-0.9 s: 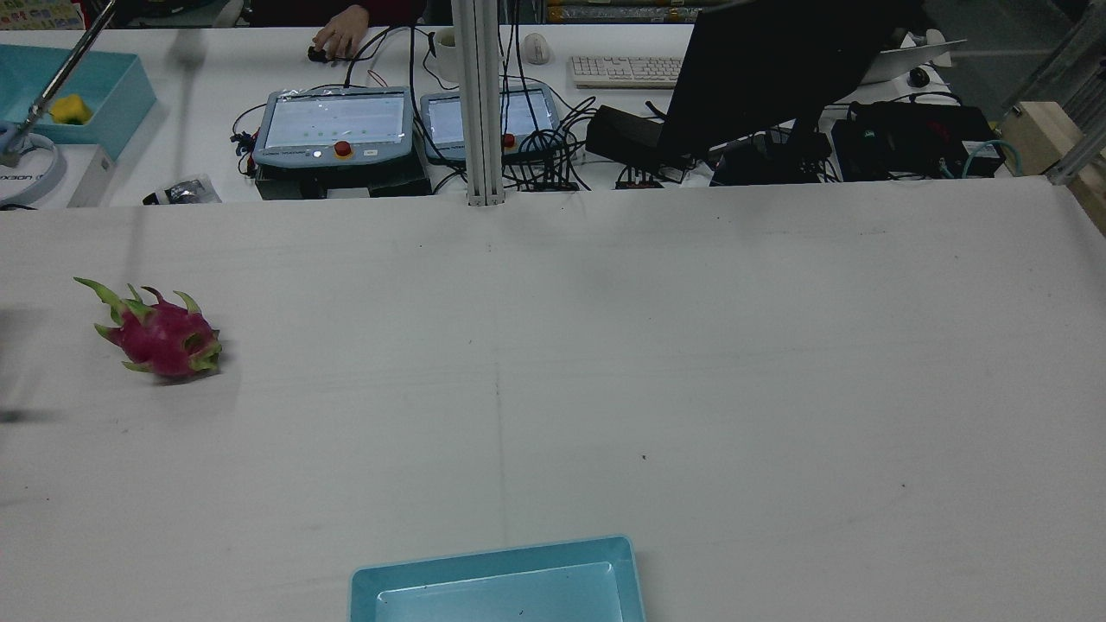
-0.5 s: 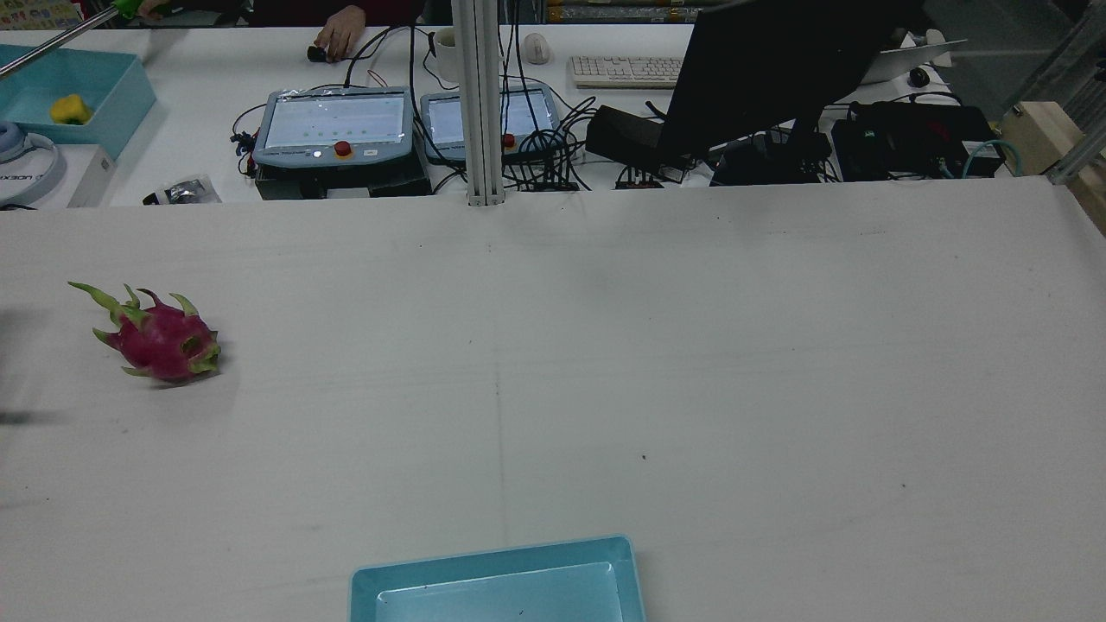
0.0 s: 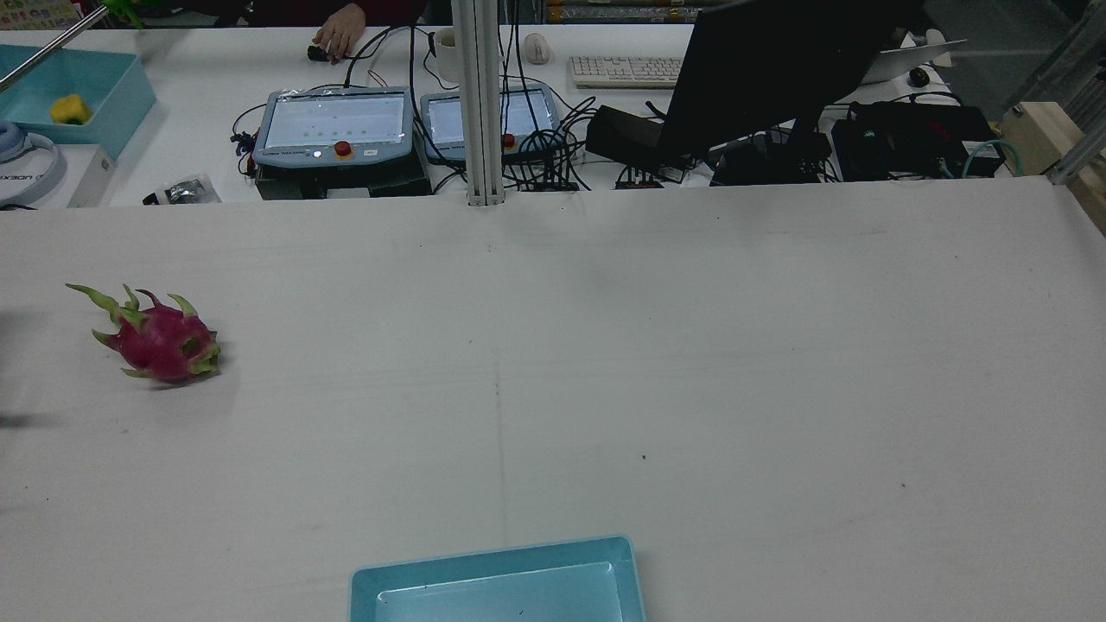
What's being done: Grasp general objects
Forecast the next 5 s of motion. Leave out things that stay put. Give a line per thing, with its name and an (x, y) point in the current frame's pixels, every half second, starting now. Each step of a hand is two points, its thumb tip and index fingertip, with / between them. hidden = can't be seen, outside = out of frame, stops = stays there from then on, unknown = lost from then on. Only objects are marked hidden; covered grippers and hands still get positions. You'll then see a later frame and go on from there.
white five-fingered robot hand: outside outside (0, 371)/(7, 261) (113, 375)/(116, 239) (175, 360)/(175, 225) (223, 363)/(224, 230) (247, 397)/(256, 269) (244, 392)/(252, 266) (231, 391)/(236, 266) (227, 393)/(232, 269) (225, 394)/(227, 276)

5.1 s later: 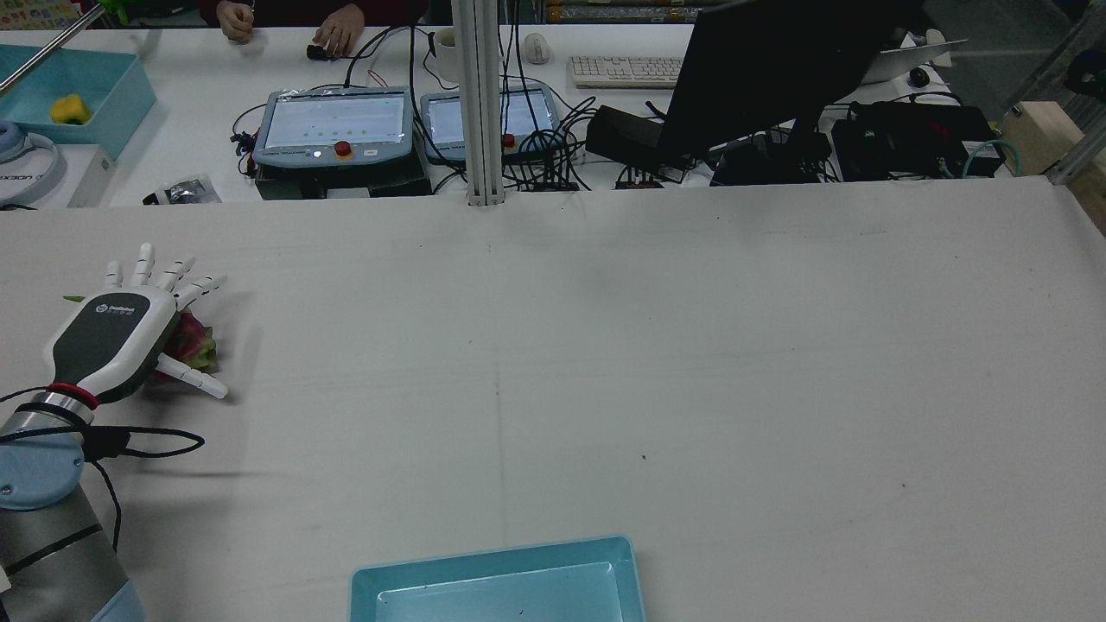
pink dragon fruit: (162, 342) (161, 342) (158, 340) (153, 332) (147, 321) (155, 306) (195, 291) (281, 290) (386, 326) (464, 390) (512, 474)
white five-fingered robot hand: (225, 394)/(225, 278) (221, 394)/(208, 278) (214, 392)/(198, 291) (202, 389)/(193, 307) (188, 388)/(189, 302) (190, 380)/(199, 292) (228, 368)/(242, 278) (309, 368)/(329, 275) (396, 416)/(436, 317) (455, 490)/(516, 375) (486, 585)/(571, 466)

